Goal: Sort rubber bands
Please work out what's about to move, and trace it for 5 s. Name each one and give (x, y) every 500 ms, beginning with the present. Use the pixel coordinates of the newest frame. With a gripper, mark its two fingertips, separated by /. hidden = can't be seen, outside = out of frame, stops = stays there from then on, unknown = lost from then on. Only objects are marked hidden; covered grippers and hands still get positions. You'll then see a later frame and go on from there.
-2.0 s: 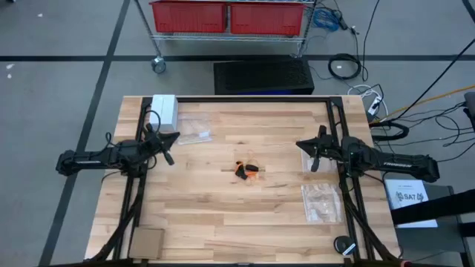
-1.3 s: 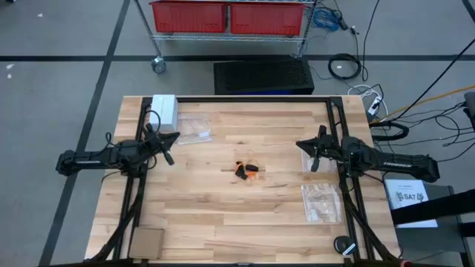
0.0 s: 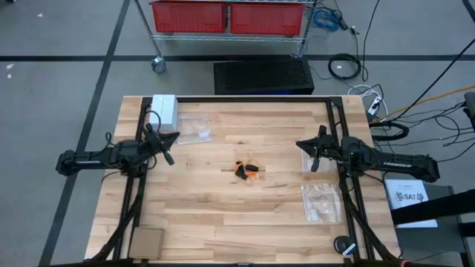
clear zip bag: (194, 128) (194, 128) (194, 128) (194, 128) (194, 128) (194, 128) (202, 128) (212, 131) (226, 137) (236, 143) (244, 145)
robot's left gripper: (180, 133)/(181, 134) (181, 133)/(182, 134) (191, 146)/(191, 146) (188, 146)/(189, 147) (188, 141)/(190, 146) (193, 139)/(195, 144) (200, 141)/(200, 141) (213, 140)/(213, 140) (223, 148)/(223, 148) (229, 151)/(229, 151) (234, 146)/(234, 146)

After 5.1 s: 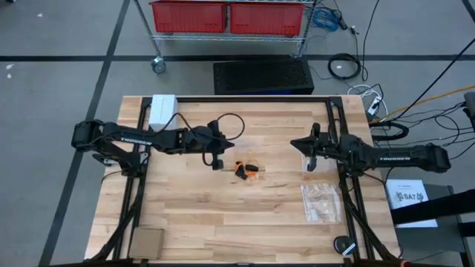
robot's left gripper: (234, 144)/(234, 144) (233, 139)/(233, 139) (233, 142)/(233, 142) (235, 140)/(235, 141) (235, 129)/(236, 135) (230, 130)/(228, 135) (223, 130)/(222, 135) (225, 129)/(225, 135) (228, 130)/(227, 134) stops
robot's right gripper: (289, 142)/(289, 141) (263, 141)/(264, 136) (246, 145)/(248, 136) (244, 140)/(244, 140) (248, 140)/(248, 140) (256, 137)/(256, 137) stops

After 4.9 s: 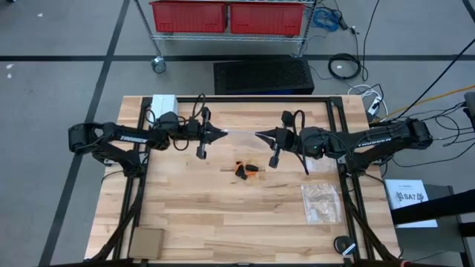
robot's right gripper: (256, 133)/(256, 133) (256, 133)/(256, 133) (256, 137)/(256, 135) (252, 137)/(254, 129) (236, 139)/(237, 132) (230, 140)/(231, 133) (231, 136)/(231, 136) (240, 138)/(240, 138) (251, 140)/(251, 140) (258, 142)/(259, 141) (264, 143)/(264, 142)

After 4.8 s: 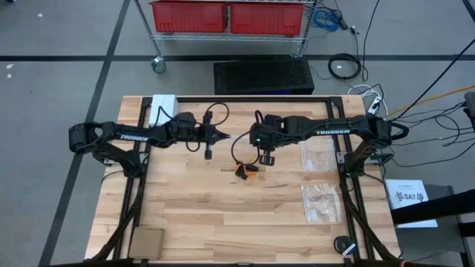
robot's left gripper: (230, 137)/(230, 137) (230, 136)/(230, 136) (230, 136)/(230, 136) (230, 137)/(230, 137) (230, 137)/(230, 137) (230, 137)/(230, 137) (230, 137)/(230, 137) (230, 137)/(230, 137) (230, 137)/(230, 137) (231, 141)/(231, 141) (238, 145)/(238, 145)
robot's right gripper: (263, 143)/(263, 142) (265, 145)/(265, 142) (263, 139)/(266, 129) (244, 135)/(244, 134) (243, 136)/(243, 136) (243, 138)/(243, 138) (242, 140)/(242, 140) (236, 142)/(236, 141) (240, 141)/(241, 137) (243, 146)/(243, 146) (238, 143)/(238, 143)

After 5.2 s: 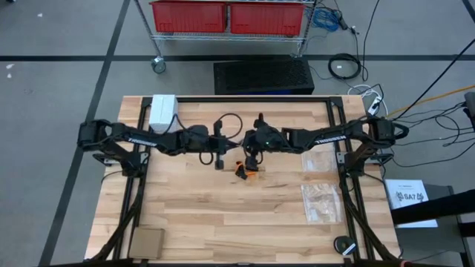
robot's right gripper: (239, 144)/(239, 142) (240, 146)/(242, 140) (246, 146)/(249, 137) (257, 158)/(258, 147) (259, 171)/(259, 161) (257, 172)/(257, 166) (257, 169)/(257, 169) (256, 167)/(256, 164) (259, 168)/(258, 164) (259, 167)/(258, 160) (256, 170)/(256, 164)

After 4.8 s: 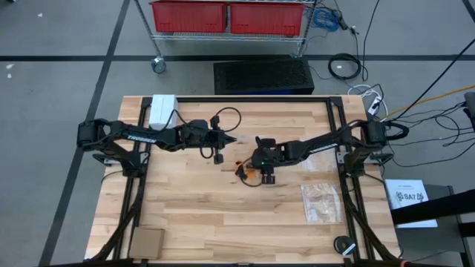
black rubber band bundle: (252, 166) (252, 166) (252, 166) (252, 166) (253, 161) (255, 153) (255, 146) (255, 140) (252, 142) stops
robot's right gripper: (258, 168)/(258, 161) (255, 166)/(255, 166) (256, 166)/(257, 161) (258, 168)/(258, 162) (258, 165)/(258, 165) (262, 148)/(262, 148) (264, 139)/(264, 139) (264, 141)/(264, 141) (259, 142)/(259, 142) (250, 142)/(250, 142) (251, 144)/(252, 139)

